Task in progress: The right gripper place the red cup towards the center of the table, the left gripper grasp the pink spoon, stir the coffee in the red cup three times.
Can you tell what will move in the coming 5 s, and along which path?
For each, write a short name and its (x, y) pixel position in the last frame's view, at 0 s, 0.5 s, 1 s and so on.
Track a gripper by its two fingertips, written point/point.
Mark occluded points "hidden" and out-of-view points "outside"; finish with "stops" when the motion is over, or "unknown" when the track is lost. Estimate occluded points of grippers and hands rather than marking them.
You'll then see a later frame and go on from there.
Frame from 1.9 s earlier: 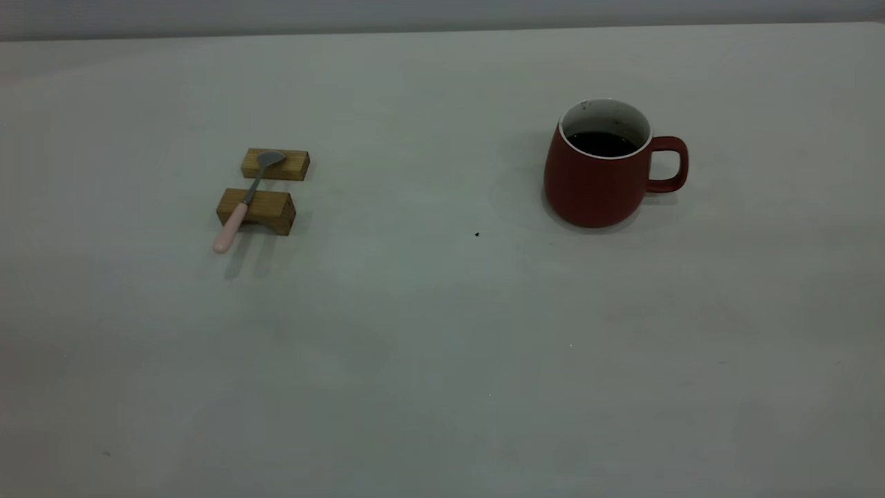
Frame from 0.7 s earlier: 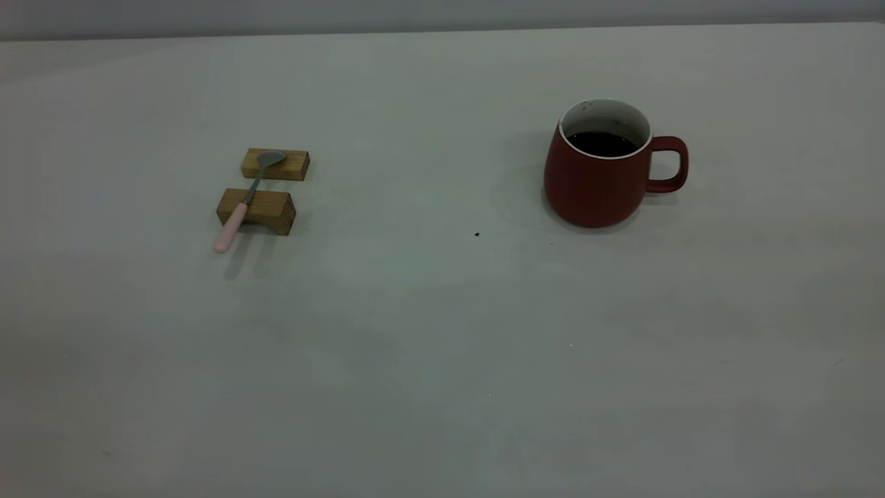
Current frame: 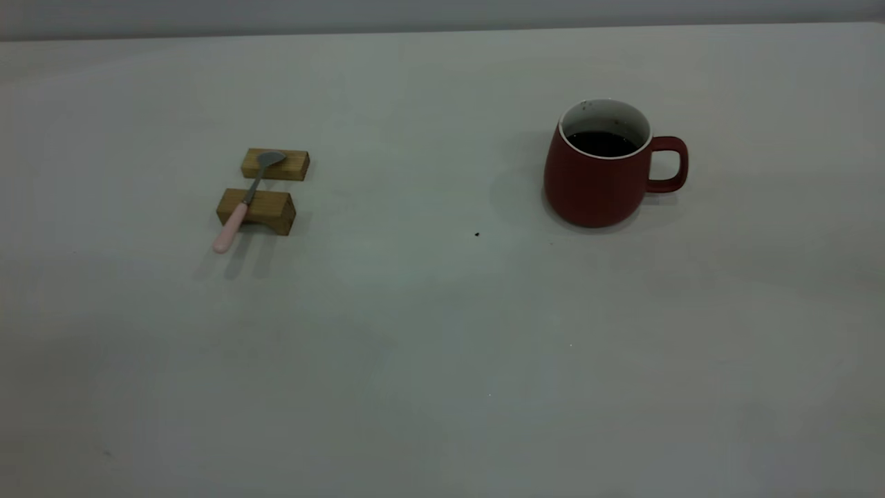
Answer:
red cup with coffee: (607, 163) (607, 163) (607, 163) (607, 163) (607, 163) (607, 163) (573, 160) (498, 159) (459, 159) stops
robot's right gripper: outside outside (761, 108)/(787, 68) (705, 164)/(706, 118) (699, 173)/(704, 130) (674, 177)/(678, 135) (626, 194)/(626, 151) (530, 175)/(533, 131) (509, 155)/(517, 114) (531, 16)/(570, 23) outside

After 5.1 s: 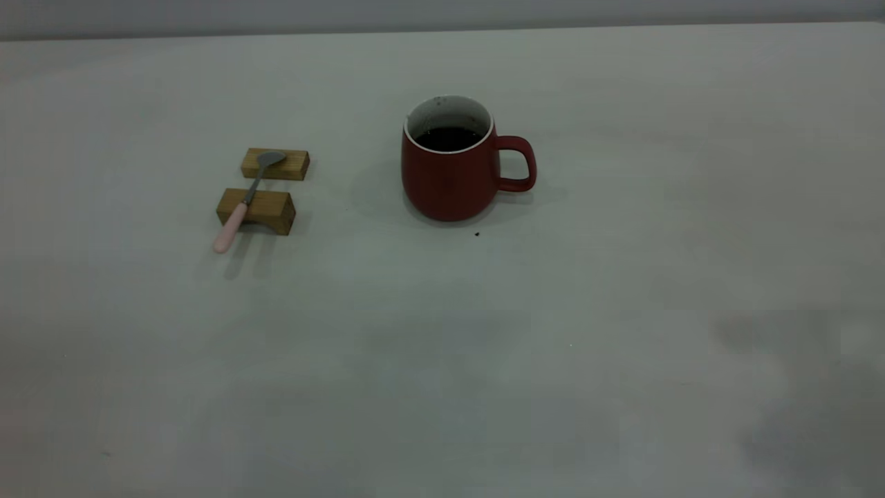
robot's left gripper: outside outside outside outside outside outside outside (44, 181)/(111, 175) (176, 197)/(234, 196) (199, 212)/(254, 210) (204, 243)/(259, 243)

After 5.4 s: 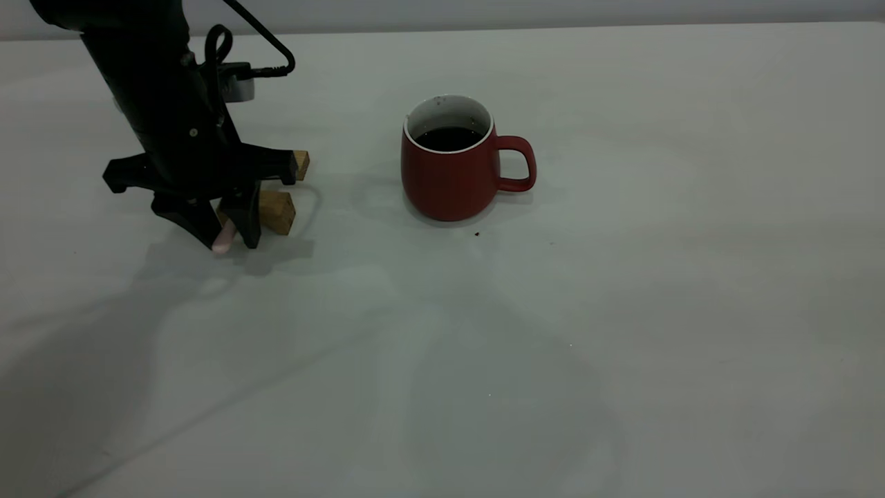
pink-handled spoon: (248, 202) (246, 196) (350, 108) (437, 9) (461, 13) (471, 76) (469, 119) (455, 117) (469, 113) (459, 97) (483, 107)
robot's left gripper: (218, 241)/(258, 240) (229, 241)/(244, 241) (351, 132)/(365, 121) outside outside (519, 0)/outside (509, 94)/(503, 88) (489, 70)/(482, 64) (522, 79)/(517, 72) (499, 63)/(492, 56) (521, 89)/(516, 81)

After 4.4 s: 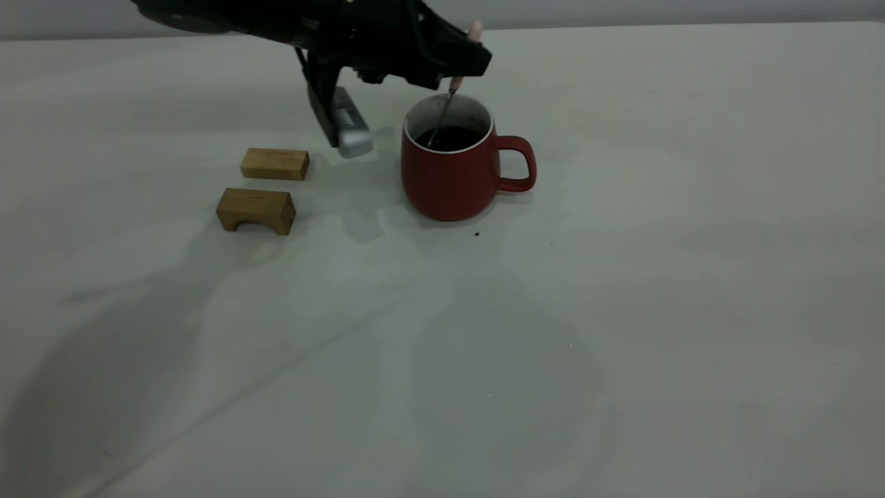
pink-handled spoon: (451, 94) (489, 107) (445, 100) (479, 95) (479, 104) (472, 116) stops
robot's left gripper: (489, 64)/(483, 57) (530, 79)/(525, 71) (482, 69)/(476, 63) (521, 65)/(516, 57) (519, 83)/(515, 73) (492, 115)/(501, 72) (353, 41)/outside outside outside outside outside

